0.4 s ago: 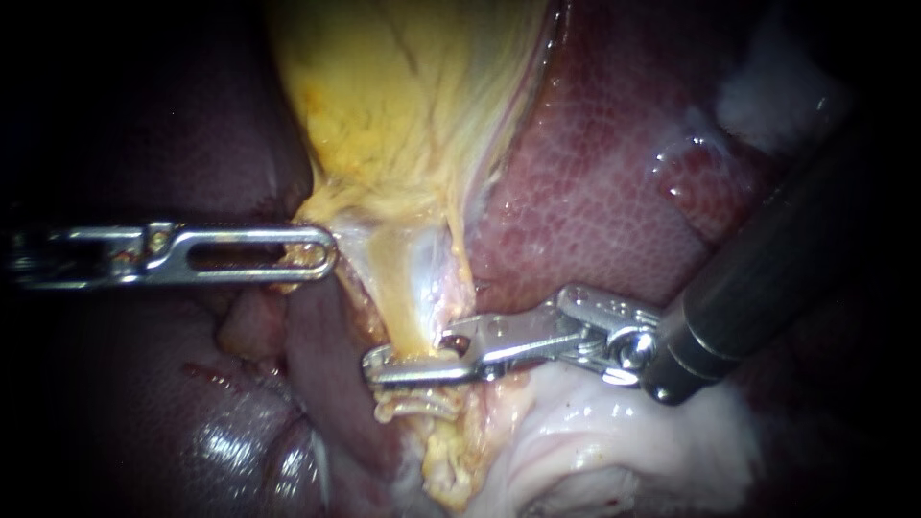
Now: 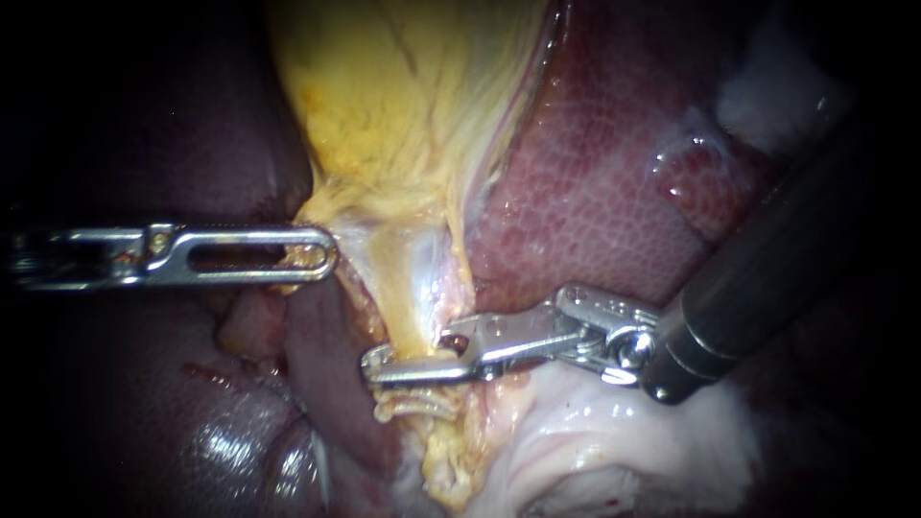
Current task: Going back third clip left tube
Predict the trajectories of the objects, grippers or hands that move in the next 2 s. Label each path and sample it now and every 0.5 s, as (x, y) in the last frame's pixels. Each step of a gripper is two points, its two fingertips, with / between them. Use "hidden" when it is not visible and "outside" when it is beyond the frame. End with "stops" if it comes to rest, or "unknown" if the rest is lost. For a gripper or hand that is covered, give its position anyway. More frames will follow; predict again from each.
white surgical clip: (413, 363) (419, 345) (428, 332) (422, 335) (430, 341)
left gripper: (335, 249)/(332, 259) (335, 249)/(332, 259) (335, 249)/(332, 259) (336, 249)/(334, 259) (370, 258)/(366, 268)
right gripper: (370, 377)/(364, 355) (389, 391)/(382, 325) (454, 368)/(450, 292) (547, 339)/(530, 258) (574, 340)/(550, 257)

